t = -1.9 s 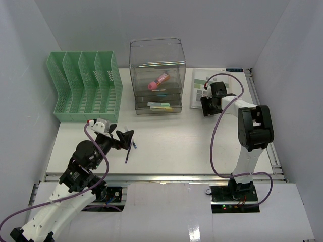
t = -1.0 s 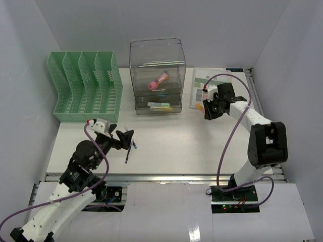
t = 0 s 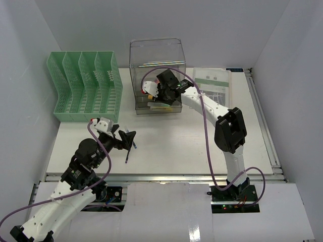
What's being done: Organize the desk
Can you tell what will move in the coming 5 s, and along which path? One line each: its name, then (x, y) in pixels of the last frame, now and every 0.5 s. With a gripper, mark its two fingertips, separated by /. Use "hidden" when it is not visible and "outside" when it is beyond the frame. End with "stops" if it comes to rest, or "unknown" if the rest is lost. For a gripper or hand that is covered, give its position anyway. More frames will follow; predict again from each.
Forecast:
orange highlighter: (156, 99) (156, 102) (157, 102) hidden hidden hidden (156, 90) stops
clear plastic drawer: (158, 102) (158, 102) (158, 102) (158, 97) (158, 92) stops
robot's left gripper: (119, 125)/(135, 131) (135, 131)/(144, 138) (157, 129)/(162, 138) (163, 114)/(166, 123) (156, 99)/(162, 110) (155, 103)/(163, 113) (151, 106)/(162, 105) (157, 111)/(160, 106) (157, 101)/(159, 98) (155, 103)/(157, 100) (156, 101)/(157, 99)
robot's right gripper: (165, 101)/(167, 97) (168, 112)/(169, 103) (196, 136)/(196, 129) (203, 134)/(204, 125) stops

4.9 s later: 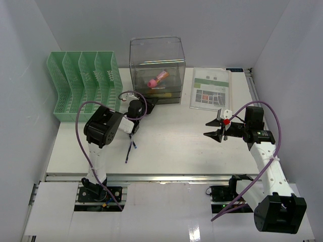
clear plastic drawer: (158, 95) (158, 101) (157, 106) stops
dark pen: (129, 152) (129, 152) (129, 152) (129, 152) (129, 152) (129, 152) (129, 152) (129, 152) hidden hidden (134, 134)
robot's left gripper: (156, 101)/(157, 98) (157, 100)/(157, 100) (155, 116)/(156, 113) (153, 114)/(159, 109) (120, 114)/(134, 118) (88, 126)/(106, 127) stops
robot's right gripper: (203, 133)/(205, 124) (203, 133)/(205, 124) (203, 133)/(205, 124) (203, 141)/(205, 128) (172, 154)/(171, 143) (126, 145)/(131, 135) (133, 155)/(125, 144) (135, 155)/(126, 148) (131, 154)/(128, 152) (130, 153)/(129, 152) (131, 142)/(131, 141)

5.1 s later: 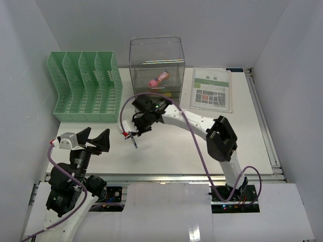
dark pen: (134, 134) (158, 101) (159, 102) (162, 101) (162, 101) (162, 101) hidden hidden hidden (162, 101) (162, 101)
blue pen: (131, 138) (131, 138) (131, 138) (131, 138) (132, 138) (140, 138) hidden hidden hidden (160, 105) (160, 105)
robot's left gripper: (90, 126)/(108, 128) (114, 128)/(129, 129) (122, 146)/(136, 141) (125, 144)/(137, 140) (131, 140)/(132, 139) (138, 142)/(138, 142) (147, 125)/(148, 126) (155, 104)/(155, 106) (156, 100)/(158, 104) (158, 121)/(158, 121) (160, 125)/(160, 125)
robot's right gripper: (137, 134)/(137, 132) (164, 102)/(164, 101) (161, 106)/(161, 99) (181, 118)/(183, 110) (203, 123)/(207, 114) (204, 124)/(208, 115) (206, 123)/(210, 113) (208, 122)/(213, 113) stops

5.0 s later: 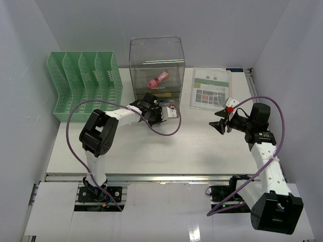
clear plastic drawer: (157, 107) (158, 95) stops
translucent document pouch: (211, 90) (211, 90) (211, 90) (211, 90) (211, 90) (211, 90) (212, 90) (213, 95) (218, 107) (215, 119) (213, 121)
robot's left gripper: (160, 123)/(160, 123) (158, 102)/(161, 112) (157, 106)/(163, 118) (147, 104)/(159, 115) (125, 121)/(139, 131) (127, 121)/(141, 130) (127, 121)/(141, 130) (134, 124)/(146, 135) (148, 140)/(155, 144) (163, 144)/(170, 144) (173, 141)/(180, 141)
robot's right gripper: (209, 122)/(214, 113) (210, 122)/(215, 113) (210, 123)/(216, 113) (217, 108)/(229, 105) (223, 91)/(235, 94) (224, 96)/(234, 100) (226, 98)/(231, 100) (230, 105)/(230, 106) (235, 110)/(235, 110) (230, 124)/(230, 124) (228, 122)/(228, 122)

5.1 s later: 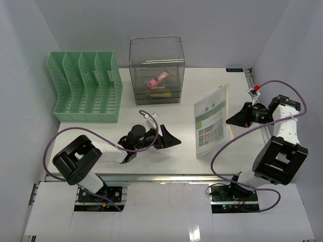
translucent document pouch: (213, 121) (218, 118) (219, 117) (212, 122) (204, 127) (203, 129) (199, 130) (175, 123) (118, 97) (105, 68) (105, 69)
robot's left gripper: (173, 143)/(181, 142) (175, 139)/(182, 139) (184, 126)/(191, 127) (192, 116)/(201, 112) (192, 120)/(203, 114) (191, 123)/(199, 119) (194, 125)/(194, 125) (173, 125)/(174, 125) (116, 104)/(116, 104) (101, 82)/(102, 82) (99, 77)/(99, 77)
robot's right gripper: (226, 121)/(226, 121) (228, 112)/(228, 112) (225, 115)/(225, 114) (212, 125)/(212, 125) (198, 134)/(198, 134) (196, 134)/(196, 134) (193, 140)/(198, 128) (199, 138)/(207, 122) (201, 132)/(209, 118) (203, 134)/(210, 121) (204, 136)/(210, 122)

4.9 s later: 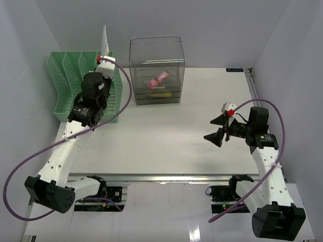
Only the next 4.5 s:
translucent document pouch: (105, 68) (102, 69) (94, 63) (93, 62) (100, 76) (104, 73) (103, 71) (101, 71) (102, 68) (103, 68)
robot's left gripper: (99, 78)/(99, 78) (97, 74)/(98, 74) (92, 64)/(92, 64) (91, 67)/(91, 67) (96, 79)/(96, 79) (101, 77)/(101, 77) (101, 79)/(101, 79) (99, 79)/(99, 79) (100, 76)/(100, 76) (102, 80)/(102, 80)

